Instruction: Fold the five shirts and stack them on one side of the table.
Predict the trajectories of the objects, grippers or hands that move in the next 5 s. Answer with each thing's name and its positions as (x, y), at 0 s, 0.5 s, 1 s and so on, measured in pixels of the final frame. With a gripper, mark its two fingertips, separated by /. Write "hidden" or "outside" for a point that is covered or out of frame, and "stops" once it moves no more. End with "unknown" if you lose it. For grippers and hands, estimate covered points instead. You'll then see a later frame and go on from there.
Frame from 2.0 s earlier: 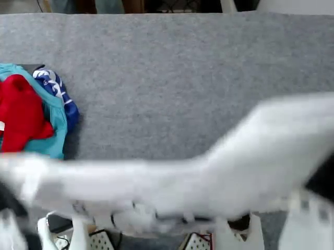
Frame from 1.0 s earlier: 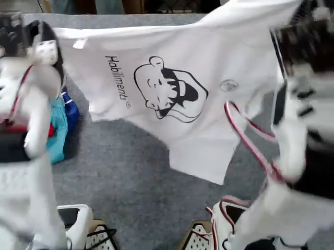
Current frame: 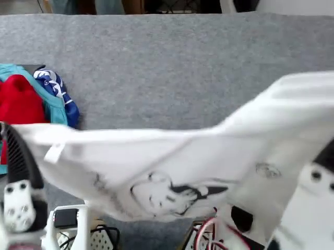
white printed T-shirt: (201, 159) (200, 149) (198, 139) (197, 130) (196, 127) (196, 127) (196, 127) (196, 127) (196, 127) (195, 127) (192, 135)
left gripper: (0, 125)/(4, 124) (27, 89)/(31, 87) (54, 52)/(57, 51) (83, 41)/(88, 40) (112, 112)/(123, 113) (104, 117)/(114, 118) (97, 123)/(106, 122) (99, 126)/(107, 125) (116, 127)/(121, 126) (119, 132)/(122, 132) (109, 153)/(111, 155)
right gripper: (332, 134)/(333, 137) (307, 90)/(309, 91) (282, 45)/(285, 45) (265, 24)/(268, 23) (275, 83)/(278, 83) (271, 88)/(275, 88) (268, 93)/(271, 93) (265, 96)/(269, 96) (265, 97)/(268, 97) (262, 102)/(265, 102) (258, 111)/(261, 114)

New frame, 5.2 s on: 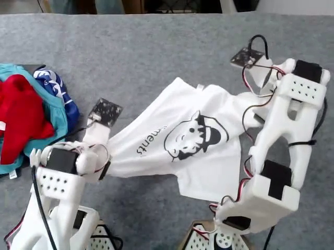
white printed T-shirt: (191, 139) (188, 140) (187, 141) (187, 141) (187, 141) (187, 141) (186, 141) (185, 140) stops
left gripper: (104, 163)/(107, 165) (99, 156)/(113, 164) (124, 115)/(140, 118) (154, 83)/(170, 79) (169, 84)/(186, 75) (170, 88)/(184, 81) (169, 92)/(176, 88) (165, 92)/(170, 89) (159, 88)/(168, 81) (155, 85)/(166, 76) (158, 87)/(168, 83)
right gripper: (257, 116)/(260, 118) (249, 117)/(252, 120) (250, 116)/(252, 118) stops

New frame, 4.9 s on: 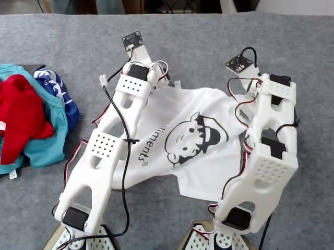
white printed T-shirt: (184, 139) (184, 139) (184, 139) (184, 139) (184, 138) (183, 135) (183, 102) (194, 129) (200, 139) (196, 125) (185, 98)
left gripper: (158, 87)/(169, 82) (160, 87)/(167, 83) (161, 83)/(173, 73) (161, 91)/(172, 86) (164, 90)/(168, 88) (151, 78)/(154, 77) (104, 34)/(108, 33) (43, 89)/(49, 87) (33, 114)/(40, 113) (60, 91)/(66, 91) (84, 35)/(89, 34)
right gripper: (250, 115)/(253, 117) (250, 115)/(253, 117) (250, 115)/(253, 117) (250, 115)/(253, 117) (250, 115)/(253, 117) (252, 105)/(255, 106) (279, 17)/(284, 16) (317, 77)/(319, 79) (330, 75)/(333, 79) (310, 34)/(315, 37) (272, 3)/(277, 3)

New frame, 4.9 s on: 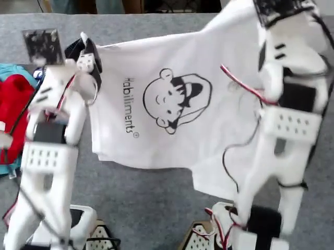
white printed T-shirt: (185, 99) (185, 93) (183, 119) (182, 132) (181, 134) (181, 135) stops
left gripper: (83, 39)/(88, 38) (88, 20)/(94, 20) (101, 79)/(105, 78) (108, 122)/(112, 122) (107, 136)/(111, 136) (106, 150)/(110, 150) (105, 148)/(110, 147) (103, 135)/(111, 132) (101, 121)/(112, 118) (111, 115)/(118, 112) (113, 110)/(117, 109)
right gripper: (277, 3)/(281, 3) (255, 4)/(259, 3) (249, 61)/(253, 61) (252, 105)/(255, 107) (249, 132)/(252, 134) (246, 159)/(249, 161) (241, 168)/(245, 171) (235, 165)/(240, 169) (229, 162)/(235, 168) (221, 168)/(230, 174) (222, 178)/(230, 184)

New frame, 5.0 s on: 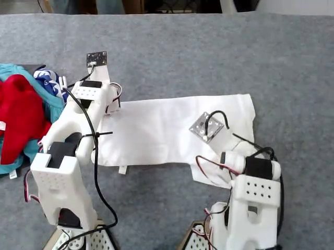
white printed T-shirt: (178, 136) (178, 136) (178, 136) (178, 136) (178, 136) (178, 131) (179, 129) stops
left gripper: (113, 110)/(117, 109) (113, 110)/(117, 109) (113, 110)/(117, 109) (113, 110)/(117, 109) (113, 110)/(117, 109) (109, 104)/(112, 103) (110, 97)/(114, 96) (107, 97)/(115, 94) (112, 92)/(116, 91) (108, 90)/(114, 89) (101, 87)/(110, 84)
right gripper: (222, 178)/(230, 184) (222, 179)/(229, 185) (222, 181)/(228, 185) (222, 173)/(229, 179) (243, 112)/(250, 115) (247, 105)/(252, 106) (252, 94)/(257, 95) (253, 92)/(260, 94) (245, 102)/(249, 104) (246, 100)/(252, 101) (252, 95)/(259, 98)

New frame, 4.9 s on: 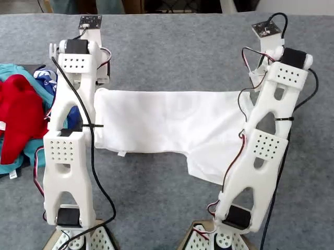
left gripper: (100, 84)/(109, 82) (102, 95)/(112, 93) (101, 112)/(110, 110) (101, 129)/(108, 128) (100, 146)/(105, 146) (101, 126)/(109, 125) (98, 106)/(107, 103) (101, 99)/(109, 97) (101, 96)/(108, 93) (101, 93)/(107, 90) (92, 86)/(99, 82)
right gripper: (253, 92)/(260, 94) (248, 109)/(254, 111) (246, 116)/(252, 118) (245, 123)/(250, 126) (243, 131)/(248, 133) (248, 123)/(254, 126) (250, 114)/(256, 117) (248, 110)/(253, 112) stops

